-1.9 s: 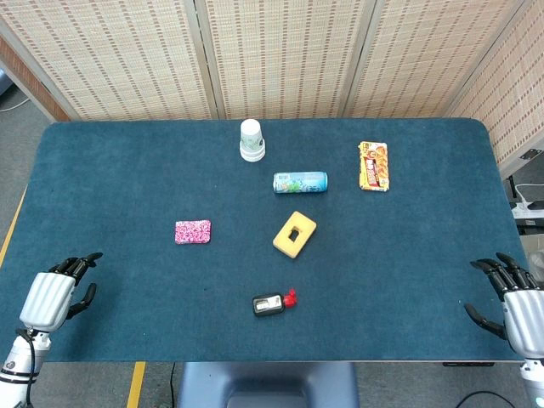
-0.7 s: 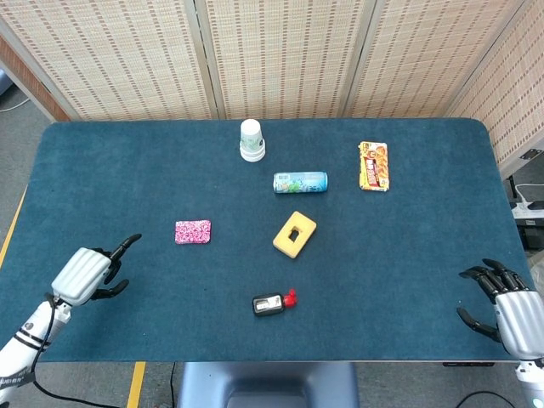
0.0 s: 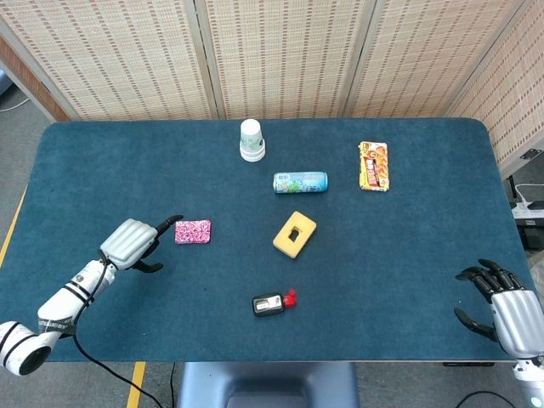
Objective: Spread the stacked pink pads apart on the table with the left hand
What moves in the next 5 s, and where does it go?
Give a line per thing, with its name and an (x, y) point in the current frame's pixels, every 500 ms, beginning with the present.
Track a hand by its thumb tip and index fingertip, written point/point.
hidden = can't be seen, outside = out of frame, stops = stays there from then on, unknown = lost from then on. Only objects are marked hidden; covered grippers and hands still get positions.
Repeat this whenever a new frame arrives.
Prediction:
left hand: (163, 265)/(184, 216) (193, 250)/(194, 237) (209, 254)/(216, 235) (220, 253)/(229, 231) (216, 250)/(227, 222) (203, 248)/(213, 217) (197, 248)/(204, 217) (196, 248)/(201, 217) (195, 247)/(199, 216) (190, 247)/(193, 217) (191, 247)/(194, 217)

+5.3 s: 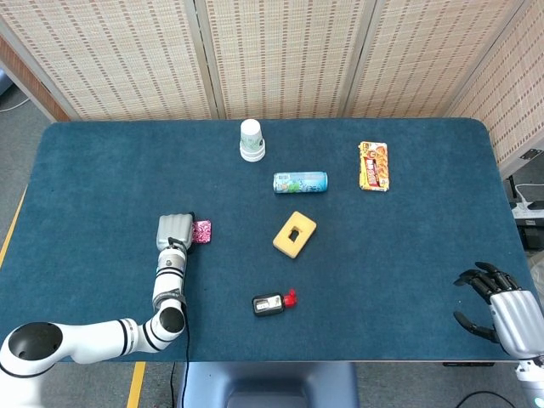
pink patterned pad: (193, 232) (194, 232) (174, 231) (146, 236) (137, 242) stops
left hand: (191, 247)/(194, 217) (191, 247)/(195, 217) (171, 245)/(175, 216) (143, 251)/(146, 222) (135, 256)/(138, 226) (151, 254)/(157, 220) (185, 248)/(194, 213) (194, 251)/(204, 214) (195, 251)/(201, 223) stops

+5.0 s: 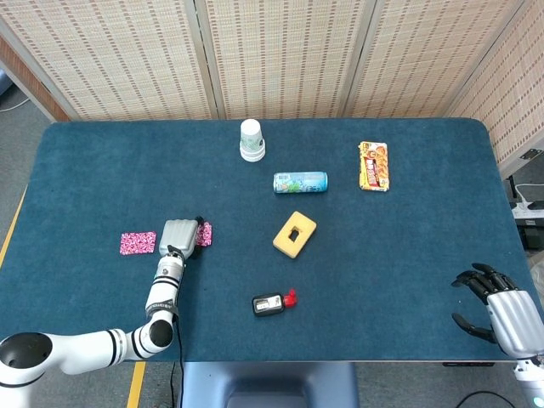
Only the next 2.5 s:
pink patterned pad: (195, 235) (196, 235) (178, 241) (144, 260) (127, 269) (125, 270)
left hand: (197, 250)/(203, 222) (198, 250)/(204, 222) (180, 255)/(185, 225) (147, 275)/(151, 247) (133, 284)/(135, 258) (133, 288)/(133, 248)

